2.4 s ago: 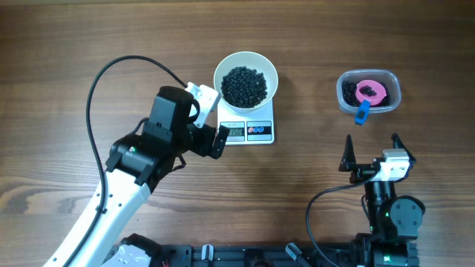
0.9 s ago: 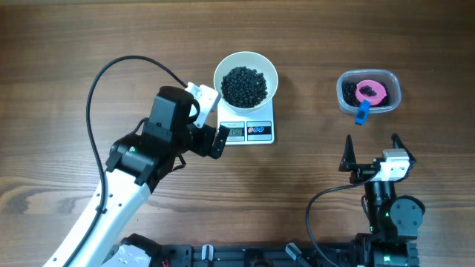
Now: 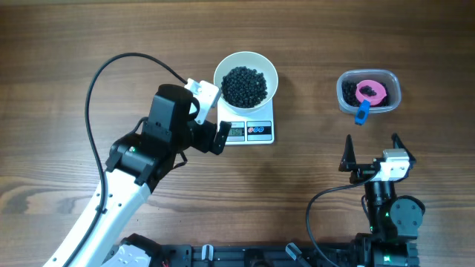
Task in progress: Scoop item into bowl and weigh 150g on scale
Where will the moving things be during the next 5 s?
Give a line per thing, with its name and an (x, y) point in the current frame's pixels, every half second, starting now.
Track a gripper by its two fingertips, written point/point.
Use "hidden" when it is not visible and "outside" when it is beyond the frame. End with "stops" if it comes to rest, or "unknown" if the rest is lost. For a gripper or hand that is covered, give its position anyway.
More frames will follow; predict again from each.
robot's left gripper: (195, 108)/(230, 125) (177, 110)/(216, 122) (152, 117)/(190, 112) (140, 122)/(176, 114) (129, 124)/(166, 118) (125, 130)/(160, 124) (128, 134)/(163, 129) (126, 134)/(162, 130) (127, 139)/(162, 135) (129, 143)/(164, 139) (128, 143)/(165, 140)

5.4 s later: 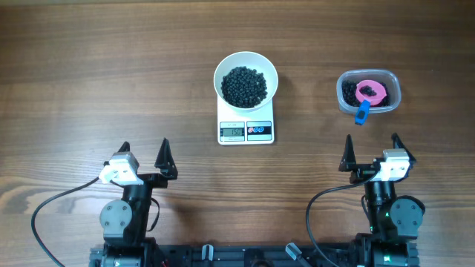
robot's right gripper: (349, 136)/(392, 134) (349, 136)/(392, 134) (349, 136)/(392, 134) (349, 136)/(392, 134) (349, 136)/(392, 134) (349, 136)/(391, 135) (339, 138)/(381, 133) stops

